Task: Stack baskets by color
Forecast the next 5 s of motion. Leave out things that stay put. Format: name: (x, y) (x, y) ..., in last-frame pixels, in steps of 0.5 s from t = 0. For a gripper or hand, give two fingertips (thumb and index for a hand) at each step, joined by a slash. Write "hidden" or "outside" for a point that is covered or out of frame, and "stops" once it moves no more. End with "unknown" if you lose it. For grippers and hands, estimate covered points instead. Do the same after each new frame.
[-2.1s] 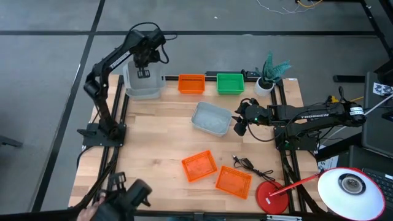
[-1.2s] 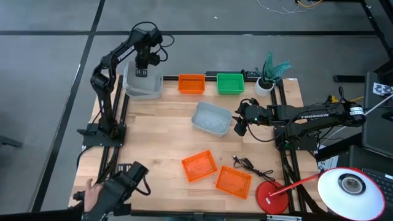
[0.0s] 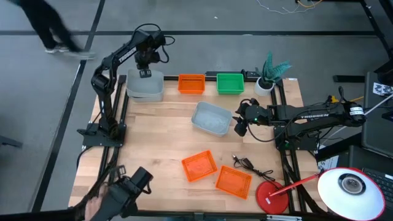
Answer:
grey plastic basket: (211, 118) (211, 118) (211, 118) (211, 118) (211, 118) (211, 118) (211, 118) (211, 118) (211, 118) (199, 115) (176, 115)
hand on the left: (107, 190)/(103, 185) (100, 203)/(95, 201) outside outside outside outside outside outside outside outside outside
robot's left gripper: (139, 66)/(140, 68) (127, 63)/(129, 65) (121, 69)/(123, 70) (119, 79)/(120, 80) (129, 83)/(130, 84) (135, 82)/(135, 83) (156, 96)/(156, 97) (155, 98)/(155, 99) (141, 98)/(142, 100) (134, 90)/(135, 92) (150, 92)/(151, 94)
robot's right gripper: (233, 117)/(236, 113) (233, 117)/(236, 113) (233, 117)/(236, 113) (232, 120)/(235, 115) (232, 120)/(235, 116) (232, 120)/(235, 116) (220, 121)/(222, 116) (208, 128)/(210, 123) (205, 122)/(207, 116) (182, 116)/(184, 111) (192, 122)/(193, 117)

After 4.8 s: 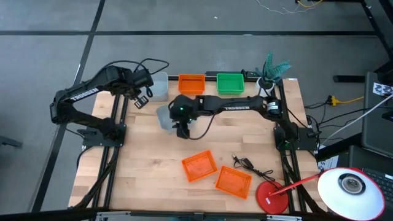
orange plastic basket: (233, 182) (233, 182) (233, 182) (233, 182) (233, 186) (232, 188) (232, 188) (233, 189) (219, 138) (204, 87) (195, 61)
robot's left gripper: (134, 89)/(135, 91) (157, 101)/(158, 103) (160, 104)/(162, 106) (162, 103)/(163, 106) (162, 103)/(163, 105) (163, 102)/(164, 105) (163, 102)/(164, 105) (164, 101)/(166, 104) (164, 100)/(165, 103) (164, 100)/(165, 103) (158, 103)/(160, 106)
robot's right gripper: (172, 127)/(173, 121) (219, 119)/(220, 113) (224, 152)/(225, 146) (233, 172)/(235, 166) (236, 171)/(238, 165) (237, 174)/(239, 169) (234, 179)/(236, 173) (237, 182)/(237, 181) (226, 133)/(226, 133) (219, 59)/(219, 59) (197, 57)/(197, 57)

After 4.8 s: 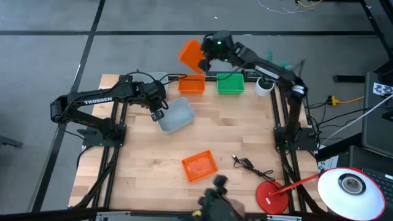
orange plastic basket: (195, 56) (196, 67) (196, 77) (196, 80) (195, 83) stops
hand on the right: (223, 204)/(226, 197) (225, 201)/(229, 195) (226, 199)/(232, 193) (225, 199)/(232, 193) (221, 197)/(224, 190) (213, 197)/(212, 188) (209, 201)/(207, 193) (218, 218)/(223, 214) (217, 217)/(221, 213) outside outside
robot's left gripper: (159, 102)/(160, 105) (158, 103)/(159, 106) (158, 103)/(159, 106) (158, 103)/(159, 106) (158, 103)/(159, 106) (160, 102)/(162, 105) (160, 102)/(161, 105) (159, 100)/(161, 103) (159, 100)/(161, 103) (162, 99)/(163, 102) (167, 105)/(168, 107)
robot's right gripper: (201, 49)/(201, 49) (196, 65)/(196, 65) (198, 71)/(198, 71) (199, 74)/(200, 72) (196, 73)/(197, 69) (195, 68)/(196, 65) (191, 72)/(192, 69) (197, 99)/(196, 96) (195, 96)/(195, 93) (201, 110)/(201, 107) (219, 118)/(219, 116)

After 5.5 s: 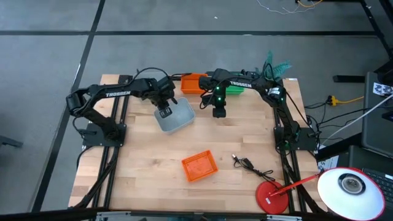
grey plastic basket: (175, 115) (171, 114) (159, 106) (148, 80) (149, 80) (151, 81) (153, 82) (153, 83) (152, 84) stops
hand on the left: outside outside outside outside (111, 196)/(104, 192) (116, 190)/(105, 189) (124, 181)/(107, 183) (116, 188)/(106, 192) (96, 210)/(91, 205) (100, 211)/(95, 206) outside
robot's left gripper: (166, 103)/(167, 106) (167, 108)/(168, 109) (152, 96)/(152, 96) (139, 64)/(139, 64) (143, 69)/(143, 69) (148, 74)/(148, 74) (152, 73)/(152, 75) (151, 69)/(150, 72) (128, 66)/(129, 69) (130, 77)/(130, 79) (138, 82)/(138, 84)
robot's right gripper: (218, 118)/(218, 116) (216, 118)/(216, 116) (214, 118)/(214, 115) (213, 117)/(213, 115) (213, 117)/(212, 115) (211, 116)/(211, 114) (210, 116)/(210, 114) stops

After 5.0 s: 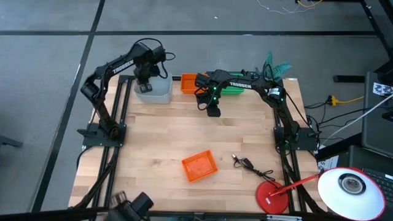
robot's left gripper: (138, 82)/(138, 84) (154, 102)/(154, 104) (156, 97)/(156, 98) (155, 96)/(155, 97) (156, 94)/(156, 95) (154, 103)/(154, 103) (141, 114)/(141, 114) (142, 124)/(142, 124) (153, 116)/(153, 116) (157, 123)/(157, 123) (157, 132)/(157, 132)
robot's right gripper: (208, 115)/(208, 113) (208, 115)/(208, 113) (208, 115)/(208, 113) (208, 115)/(208, 113) (209, 116)/(209, 113) (221, 125)/(221, 123) (226, 141)/(226, 138) (223, 155)/(222, 152) (210, 160)/(209, 157) (199, 158)/(198, 154) (198, 159)/(197, 155)

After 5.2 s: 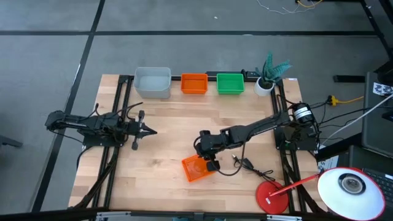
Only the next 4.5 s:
orange plastic basket: (200, 166) (198, 167) (198, 168) (198, 169) (195, 166) (192, 123) (192, 89) (193, 78) (194, 79) (195, 80)
hand on the right: outside outside outside outside outside outside (221, 206)/(220, 200) (224, 205)/(224, 198) (229, 202)/(232, 196) (233, 200)/(239, 193)
robot's right gripper: (199, 158)/(198, 154) (201, 158)/(200, 154) (199, 158)/(198, 154) (202, 158)/(202, 154) (202, 157)/(202, 156) (197, 114)/(197, 114) (199, 77)/(199, 77) (201, 66)/(201, 66) (202, 71)/(202, 71) (202, 73)/(203, 71)

